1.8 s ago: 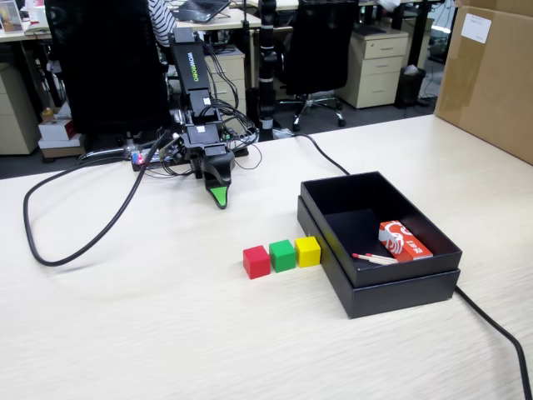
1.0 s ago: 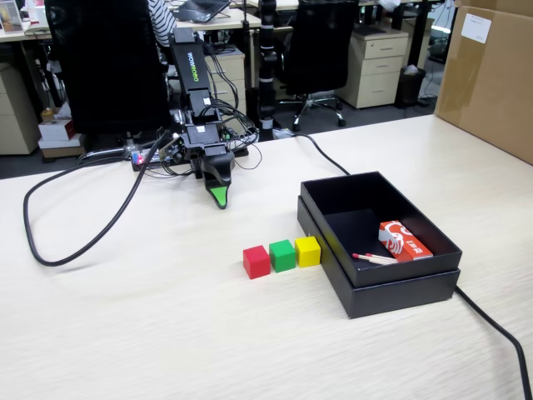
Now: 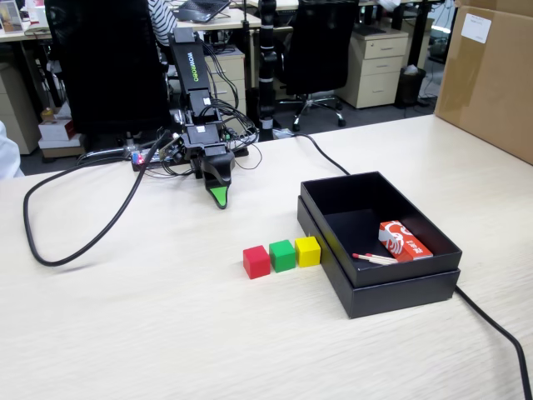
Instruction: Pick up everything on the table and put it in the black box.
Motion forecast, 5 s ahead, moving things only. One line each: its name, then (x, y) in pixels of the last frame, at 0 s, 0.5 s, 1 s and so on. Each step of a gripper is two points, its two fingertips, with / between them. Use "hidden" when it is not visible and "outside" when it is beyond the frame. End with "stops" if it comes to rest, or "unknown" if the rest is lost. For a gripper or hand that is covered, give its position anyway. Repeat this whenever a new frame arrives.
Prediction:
yellow cube: (307, 252) (307, 252) (307, 252) (307, 252) (307, 250) (306, 238) (316, 192) (347, 187) (347, 212) (347, 223) (347, 223)
robot gripper: (222, 208)/(227, 186) (247, 215)/(254, 204) (271, 222)/(282, 222) (296, 229)/(310, 240) (298, 243)/(307, 256) (300, 241)/(306, 254) (308, 199)/(317, 206) (343, 193)/(352, 200) (340, 210)/(358, 221) (306, 195)/(326, 198) (279, 213)/(297, 222)

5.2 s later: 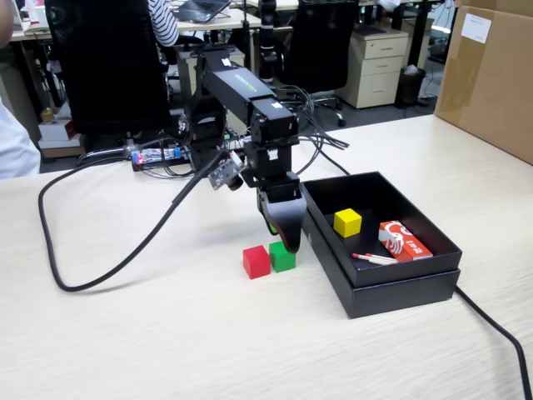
green cube: (282, 256) (282, 256) (281, 254) (303, 217) (338, 179) (337, 217) (338, 233) stops
robot gripper: (275, 235)/(293, 252) (275, 246)/(293, 269) (276, 253)/(289, 272) (300, 221)/(312, 231) (336, 185)/(350, 189) (333, 218)/(346, 226) (330, 207)/(348, 213) (280, 212)/(295, 219) (249, 245)/(257, 264) (251, 259)/(257, 281) (255, 261)/(259, 278)

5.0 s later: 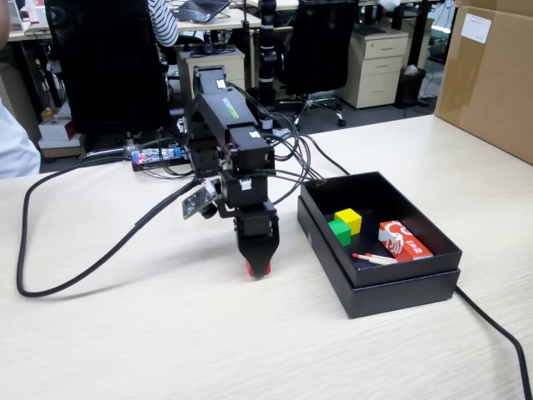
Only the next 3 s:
red cube: (257, 261) (349, 182) (346, 212) stops
robot gripper: (255, 261)/(259, 278) (345, 186)/(359, 193) (341, 213)/(356, 223) (329, 174)/(361, 165) (229, 169)/(236, 153) (224, 200)/(232, 181) (226, 208)/(231, 187)

